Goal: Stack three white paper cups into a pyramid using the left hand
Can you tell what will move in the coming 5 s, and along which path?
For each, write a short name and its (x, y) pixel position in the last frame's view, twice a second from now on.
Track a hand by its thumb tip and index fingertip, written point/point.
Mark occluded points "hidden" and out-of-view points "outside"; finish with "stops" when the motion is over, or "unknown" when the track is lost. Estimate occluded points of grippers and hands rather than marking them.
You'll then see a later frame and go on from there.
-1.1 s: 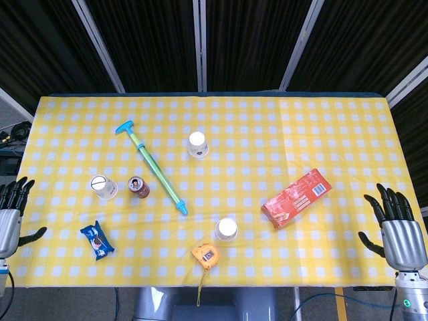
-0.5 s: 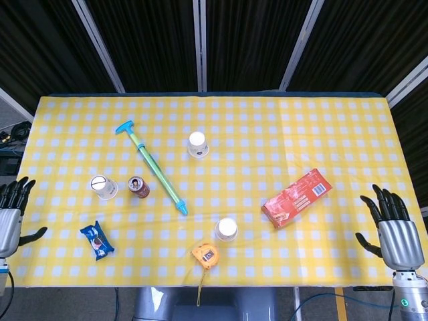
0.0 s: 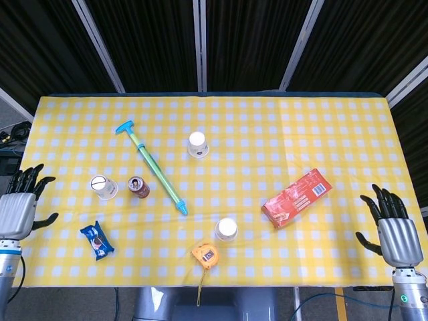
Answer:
white paper cup with black line: (104, 187) (104, 187) (104, 187) (103, 187) (109, 186) (137, 195) (173, 212) (199, 225) (208, 228) stops
left robot hand: (58, 214)/(55, 179) (79, 200)/(82, 171) (92, 194)/(98, 170) (95, 193)/(100, 173) (99, 192)/(104, 173) (125, 201)/(134, 182) (162, 217)/(174, 200) (189, 227)/(202, 213) (199, 230)/(212, 216) (189, 216)/(204, 193) (169, 191)/(184, 154)
right robot hand: (356, 233)/(360, 196) (358, 232)/(362, 195) (360, 231)/(365, 195) (362, 231)/(367, 195) (364, 230)/(371, 195) (371, 229)/(381, 193) (379, 227)/(391, 191) (384, 226)/(398, 190) stops

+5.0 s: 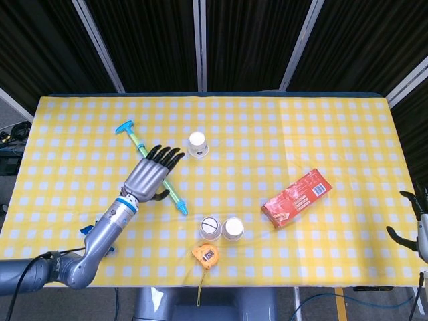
white paper cup with print: (198, 145) (198, 145) (198, 145) (198, 145) (198, 145) (200, 146) (209, 165) (211, 195) (215, 212) (224, 222) (226, 223)
left robot hand: (169, 191)/(184, 154) (167, 153)/(181, 121) (183, 147)/(195, 120) (192, 148)/(203, 128) (192, 149)/(201, 130) (194, 149)/(203, 132) (201, 167)/(213, 152) (201, 197)/(217, 183) (205, 214)/(222, 201) (215, 225)/(233, 212) (217, 226)/(245, 204)
right robot hand: (387, 227)/(400, 192) (395, 224)/(410, 189) (399, 223)/(417, 189) (402, 224)/(420, 189) (402, 225)/(420, 190) (400, 225)/(417, 191) (393, 227)/(408, 193) (391, 228)/(405, 194) (394, 228)/(408, 193) (397, 227)/(412, 193) (397, 227)/(413, 193)

